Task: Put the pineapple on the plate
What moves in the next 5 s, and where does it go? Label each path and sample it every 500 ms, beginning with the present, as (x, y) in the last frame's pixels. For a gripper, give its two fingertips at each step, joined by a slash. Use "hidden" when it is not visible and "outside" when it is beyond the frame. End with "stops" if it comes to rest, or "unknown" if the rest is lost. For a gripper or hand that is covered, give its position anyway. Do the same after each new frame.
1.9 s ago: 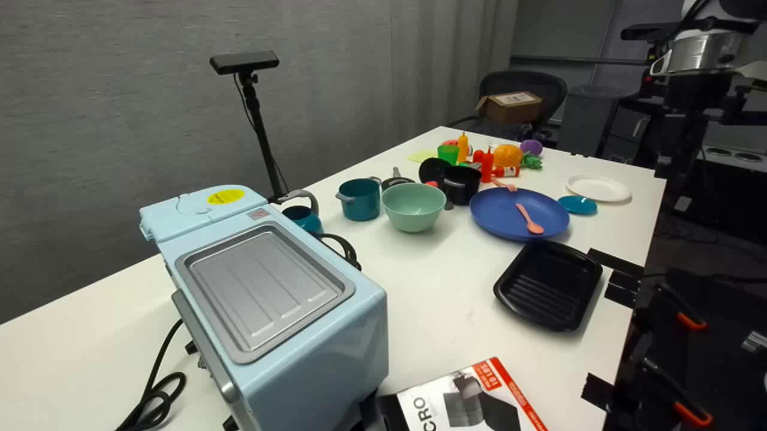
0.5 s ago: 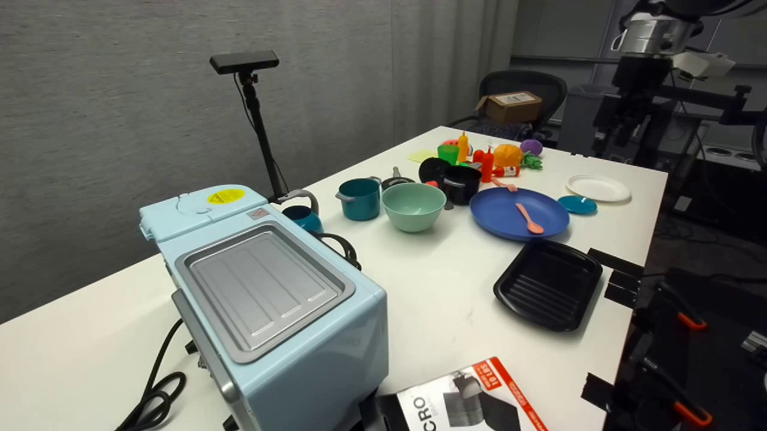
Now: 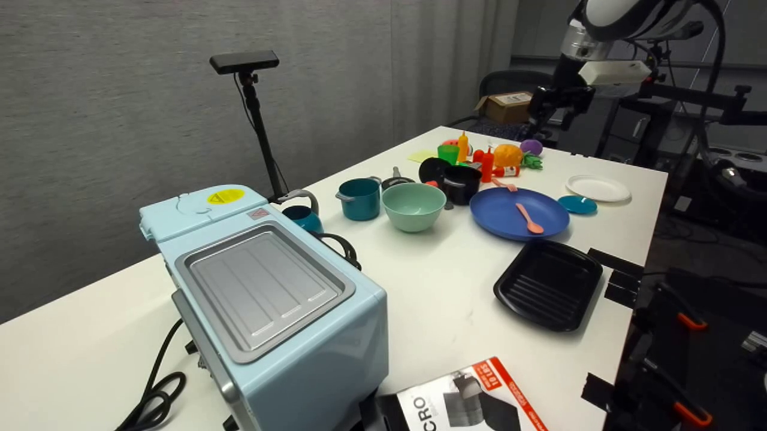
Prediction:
gripper: (563, 130)/(534, 133) (541, 124)/(509, 123) (537, 125)/(505, 123) (538, 125)/(506, 122) (540, 125)/(511, 117) (540, 125)/(517, 112) (539, 134)/(521, 121) (522, 142)/(507, 127) (510, 154)/(498, 138) (525, 150)/(514, 136) (530, 153)/(519, 139)

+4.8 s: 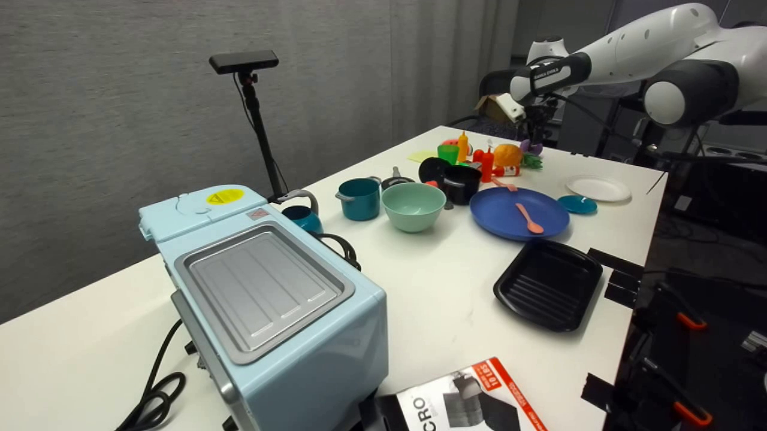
orange toy pineapple with green leaves: (514, 158) (514, 158) (514, 158) (514, 159) (513, 158) (501, 149) (485, 142) (472, 142) (471, 148) (478, 153) (482, 165)
gripper: (532, 151)/(521, 137) (519, 156)/(507, 142) (514, 160)/(502, 147) (511, 157)/(502, 148) (507, 155)/(505, 152) (497, 146)/(495, 145) (487, 129)/(484, 128) (473, 140)/(470, 140) (479, 143)/(476, 143) (485, 146)/(481, 146) (487, 157)/(484, 157)

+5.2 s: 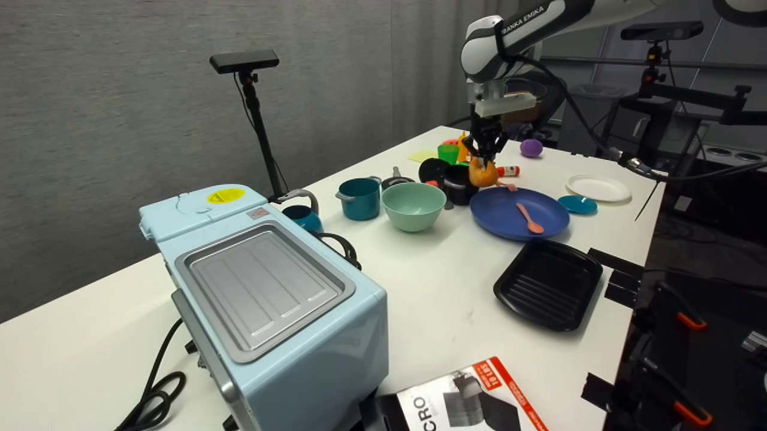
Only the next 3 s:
orange toy pineapple with green leaves: (483, 171) (497, 191) (506, 212) stops
gripper: (490, 170)/(487, 170) (504, 188)/(501, 189) (515, 211)/(511, 213) (531, 207)/(514, 219) (545, 197)/(523, 216) (537, 195)/(518, 217) (520, 210)/(502, 232)

